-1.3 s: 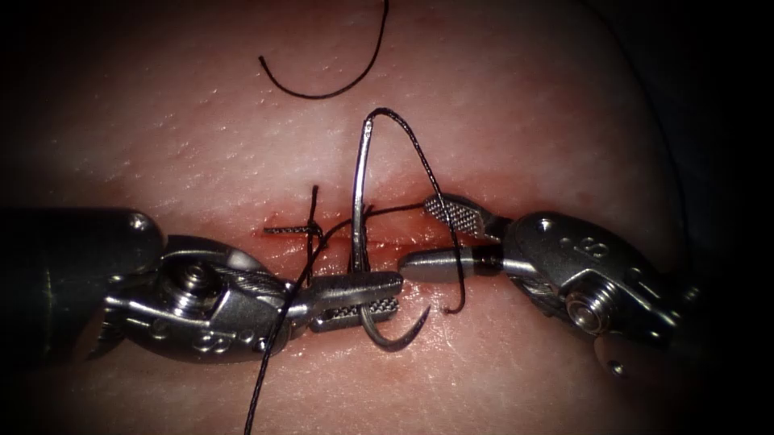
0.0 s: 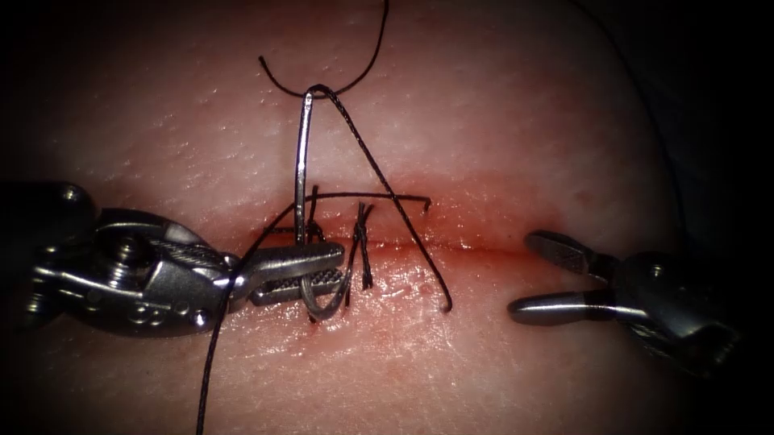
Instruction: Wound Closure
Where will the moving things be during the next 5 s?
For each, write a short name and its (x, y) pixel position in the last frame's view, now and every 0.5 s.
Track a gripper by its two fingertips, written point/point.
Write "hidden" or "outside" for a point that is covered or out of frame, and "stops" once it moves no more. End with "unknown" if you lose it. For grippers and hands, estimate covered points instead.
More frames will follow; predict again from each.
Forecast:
curved metal suture needle: (306, 220) (307, 221) (309, 222) (302, 226) (266, 246) (215, 297) (175, 329) (110, 253) (101, 239) (91, 225) (90, 215)
black suture thread: (341, 196) (341, 196) (342, 197) (341, 201) (335, 219) (357, 231) (369, 233) (341, 222) (333, 217) (325, 211) (321, 210)
left gripper: (343, 253)/(341, 279) (344, 254)/(342, 280) (345, 255)/(343, 282) (336, 260)/(334, 287) (289, 282)/(288, 309) (230, 344)/(230, 370) (183, 383)/(185, 408) (132, 284)/(135, 309) (119, 270)/(124, 295) (107, 255)/(112, 281) (104, 246)/(110, 271)
right gripper: (526, 239)/(508, 311) (493, 257)/(480, 307) (460, 274)/(453, 304) (425, 305)/(423, 318) (386, 393)/(384, 407) outside outside (409, 393)/(405, 433) (414, 354)/(410, 394) (420, 315)/(415, 352) (421, 319)/(418, 347)

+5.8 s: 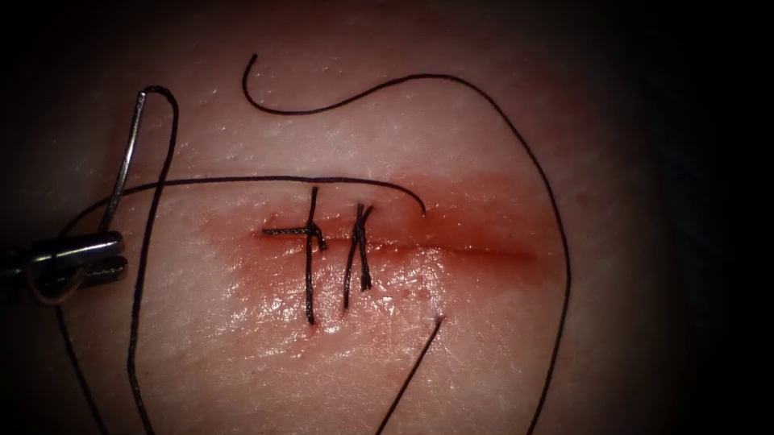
curved metal suture needle: (105, 213) (102, 214) (97, 210) hidden hidden hidden hidden hidden hidden hidden (52, 173)
black suture thread: (302, 230) (288, 251) (308, 237) (295, 234) (282, 232) (271, 230) (265, 230) (259, 229) (253, 228) (246, 222) (243, 220)
left gripper: (121, 243)/(126, 267) (116, 244)/(121, 268) (112, 240)/(117, 266) outside outside outside outside outside outside (18, 172)/(25, 195) (63, 201)/(70, 225)
right gripper: outside outside outside outside outside (482, 259)/(470, 349) (457, 274)/(446, 363) (434, 297)/(425, 377) (420, 352)/(415, 396) (409, 396)/(408, 411) outside

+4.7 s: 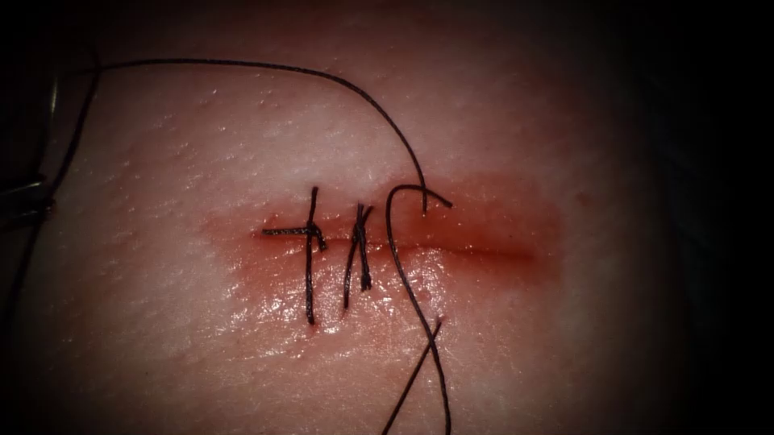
curved metal suture needle: (36, 158) (62, 182) (64, 186) (68, 188) (71, 186) (69, 185) (56, 183) (46, 182) (78, 191) (90, 191) (102, 186)
black suture thread: (242, 211) (244, 226) (247, 232) (249, 234) (253, 229) (252, 229) (245, 230) (240, 224) (244, 221) (253, 218) (242, 199)
left gripper: (46, 186)/(53, 209) (75, 211)/(81, 236) (77, 216)/(83, 239) (80, 217)/(86, 240) (83, 215)/(89, 238) (81, 215)/(87, 238) (66, 214)/(73, 238) (54, 213)/(62, 237) (90, 220)/(98, 244) (107, 220)/(113, 244) (120, 215)/(126, 239)
right gripper: outside outside outside outside (505, 359)/(493, 433) (518, 309)/(506, 392) (533, 250)/(519, 343) (492, 284)/(479, 373) (427, 310)/(419, 384) (421, 356)/(418, 388) outside

